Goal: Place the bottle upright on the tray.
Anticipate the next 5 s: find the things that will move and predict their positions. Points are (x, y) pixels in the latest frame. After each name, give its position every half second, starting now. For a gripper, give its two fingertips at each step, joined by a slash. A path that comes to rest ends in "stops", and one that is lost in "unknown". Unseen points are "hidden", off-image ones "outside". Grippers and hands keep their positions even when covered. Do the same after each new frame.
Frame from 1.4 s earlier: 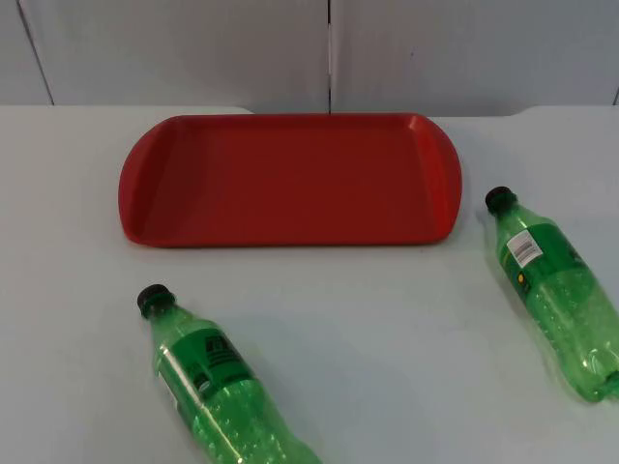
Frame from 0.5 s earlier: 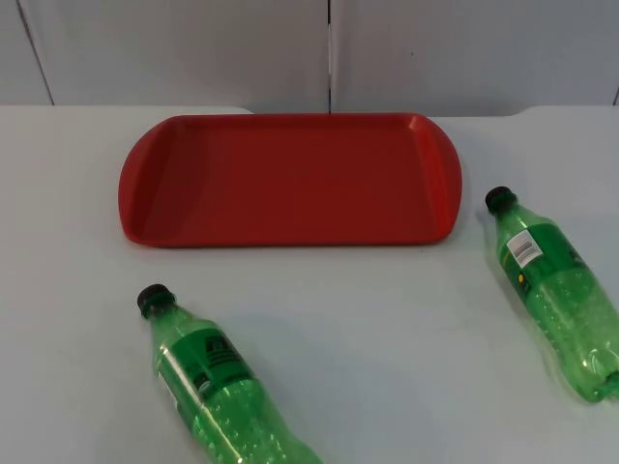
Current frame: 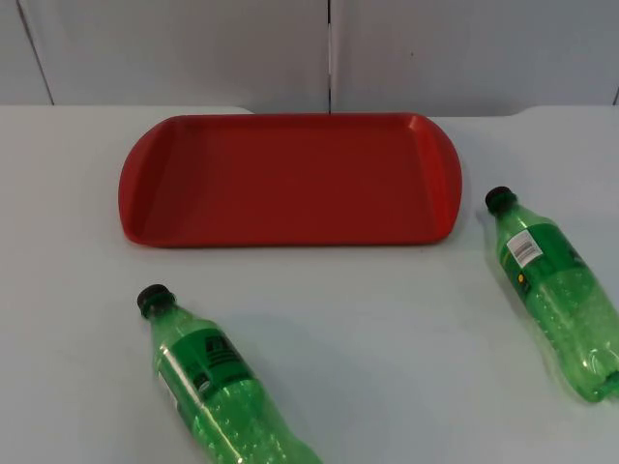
robot's left gripper: outside outside outside outside outside outside/(61, 243) (63, 363)/(179, 294) (101, 344)/(212, 287) (137, 367)/(239, 303) (169, 400)/(267, 339) (154, 390)/(251, 331)

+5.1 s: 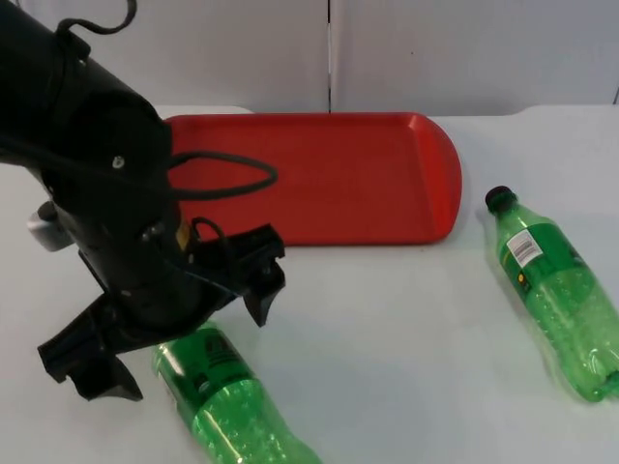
green plastic bottle: (224, 396) (224, 396) (224, 396) (224, 396) (220, 397) (216, 396) (257, 191) (279, 14) (190, 17) (200, 9) (209, 24)
robot's left gripper: (152, 386)/(248, 327) (147, 410)/(242, 354) (182, 403)/(273, 353) (171, 416)/(265, 368) (188, 409)/(238, 385) (188, 406)/(239, 383) (234, 190)/(285, 171) outside outside outside outside

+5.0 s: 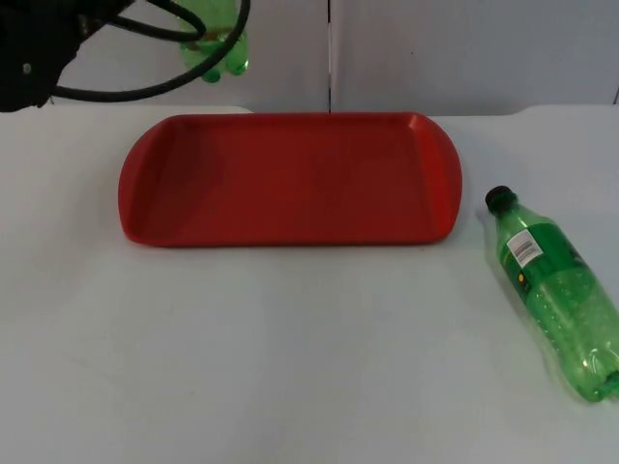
green plastic bottle: (209, 24) (224, 48) (239, 71) (250, 87) (255, 90) stops
robot's left gripper: outside outside (232, 31)/(268, 40) (235, 58)/(270, 67) (240, 60)/(275, 70) (247, 60)/(281, 71) (238, 53)/(290, 70) (239, 53)/(292, 71) (245, 60)/(307, 85) (235, 69)/(297, 90) (213, 94)/(277, 116)

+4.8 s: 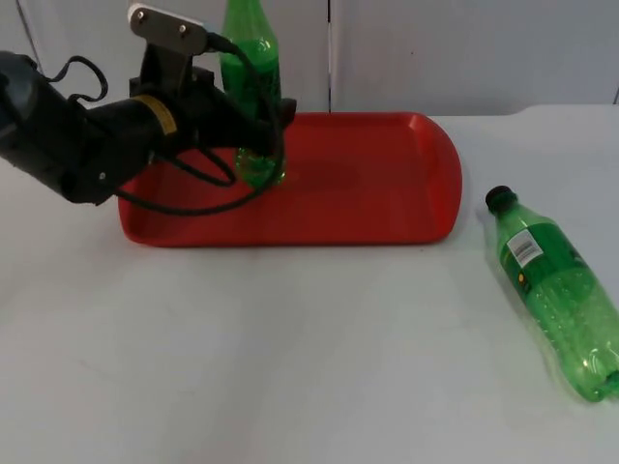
robot's left gripper: (218, 89)/(281, 111) (193, 111)/(260, 133) (142, 55)/(220, 80) outside/(163, 5) outside outside outside outside outside outside outside

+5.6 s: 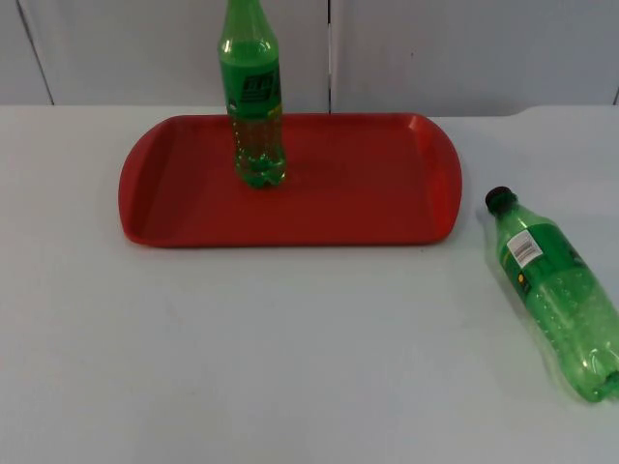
robot's right gripper: outside outside outside outside outside outside outside outside outside (513, 174)/(600, 171) (494, 228)/(577, 227)

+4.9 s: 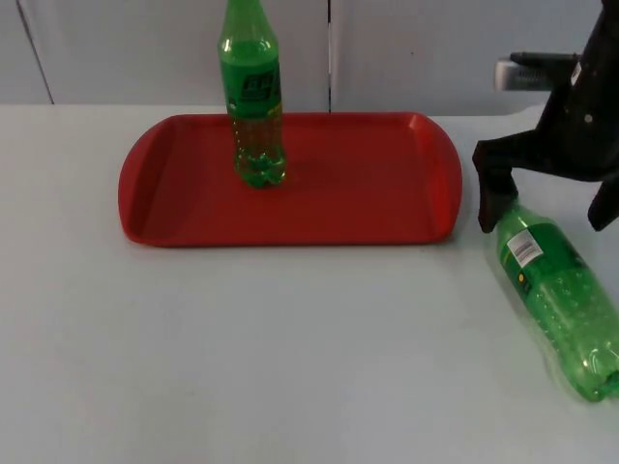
green plastic bottle: (559, 297) (559, 297) (560, 297) (562, 301) (565, 304) (564, 303) (561, 302) (556, 302) (551, 302) (541, 300) (528, 199)
robot's right gripper: (498, 219)/(581, 218) (476, 256)/(554, 253) (470, 264)/(546, 263) (490, 268)/(537, 267) (493, 277)/(540, 273) (495, 276)/(542, 272) (494, 276)/(541, 272) (478, 272)/(540, 266) (485, 288)/(549, 281) (490, 288)/(531, 284) (482, 238)/(523, 233)

